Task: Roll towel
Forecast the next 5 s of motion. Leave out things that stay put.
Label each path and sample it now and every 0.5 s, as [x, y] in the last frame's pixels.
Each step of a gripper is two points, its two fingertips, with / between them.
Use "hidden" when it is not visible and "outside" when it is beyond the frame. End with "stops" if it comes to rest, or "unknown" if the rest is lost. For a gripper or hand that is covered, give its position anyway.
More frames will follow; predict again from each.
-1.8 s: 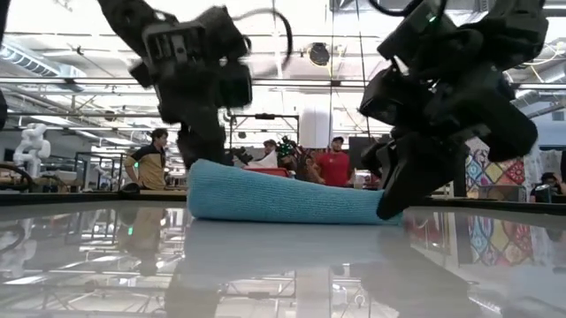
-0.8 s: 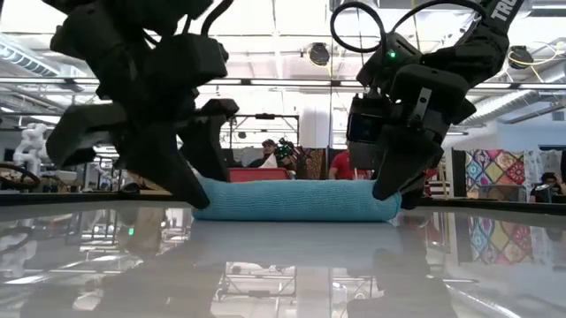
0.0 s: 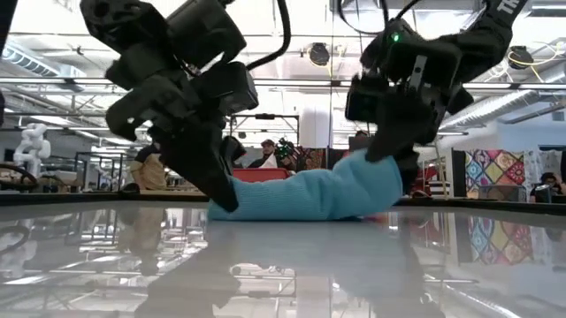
blue towel: [311, 193] [302, 193] [303, 193] [295, 194] [294, 196] [303, 195] [308, 195] [314, 195] [317, 194] [308, 192] [306, 193]
robot's left gripper: [237, 207]/[236, 207] [231, 187]/[230, 185] [237, 178]/[236, 176] [232, 179]/[229, 173] [229, 197]/[217, 182] [242, 145]/[228, 150] [247, 153]/[229, 165] [244, 208]/[224, 224] [237, 218]/[235, 218] [224, 204]/[222, 202] [213, 226]/[212, 224]
robot's right gripper: [369, 158]/[366, 169] [404, 148]/[376, 157] [397, 190]/[372, 181] [380, 222]/[369, 215] [386, 220]/[385, 221] [385, 204]/[385, 206] [382, 195]/[382, 196] [381, 193]/[381, 195] [386, 172]/[380, 189] [396, 156]/[371, 165] [403, 150]/[372, 149]

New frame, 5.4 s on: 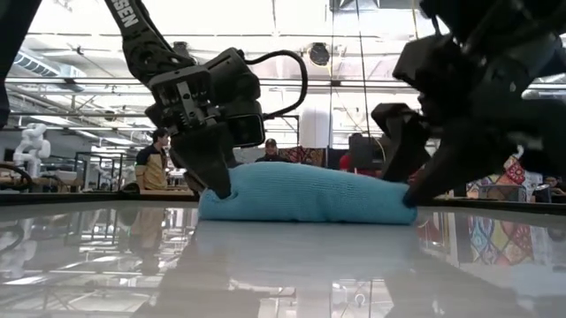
blue towel: [303, 195] [293, 196] [296, 194] [301, 194] [303, 193] [308, 193] [306, 193] [300, 192] [298, 193] [289, 196] [287, 191]
robot's left gripper: [216, 218]/[215, 216] [222, 228]/[215, 204] [243, 173]/[228, 163] [257, 172]/[235, 182] [261, 173]/[241, 186] [257, 209]/[248, 215] [235, 221]/[232, 220] [230, 217]/[228, 215] [231, 214]/[229, 211] [223, 216]/[221, 211] [236, 195]/[231, 179]
robot's right gripper: [405, 201]/[380, 190] [388, 222]/[382, 219] [391, 219]/[390, 220] [387, 204]/[387, 206] [381, 200]/[381, 202] [381, 190]/[380, 192] [383, 172]/[380, 191] [379, 106]/[358, 129] [368, 143]/[353, 155] [358, 201]/[355, 205] [368, 212]/[366, 216]

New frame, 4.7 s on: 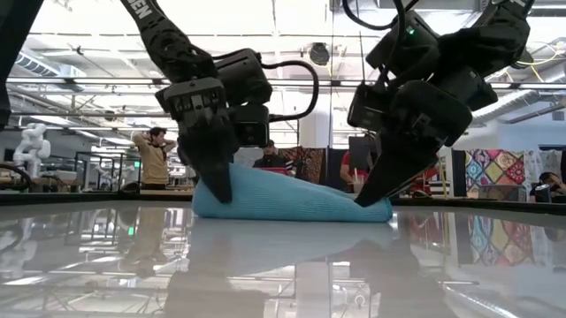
blue towel: [287, 196] [288, 188] [291, 186] [296, 190] stops
robot's left gripper: [226, 216]/[223, 204] [239, 158]/[233, 140] [224, 162]/[213, 145] [210, 164]/[200, 150] [212, 36]/[209, 19] [163, 83]/[162, 64] [164, 109]/[161, 96] [159, 116]/[151, 99] [157, 108]/[146, 88] stops
robot's right gripper: [366, 210]/[364, 213] [368, 213]/[368, 217] [368, 213]/[367, 217] [366, 137]/[362, 152] outside/[403, 18] [451, 27]/[438, 42] [455, 99]/[442, 106] [450, 91]/[439, 99] stops

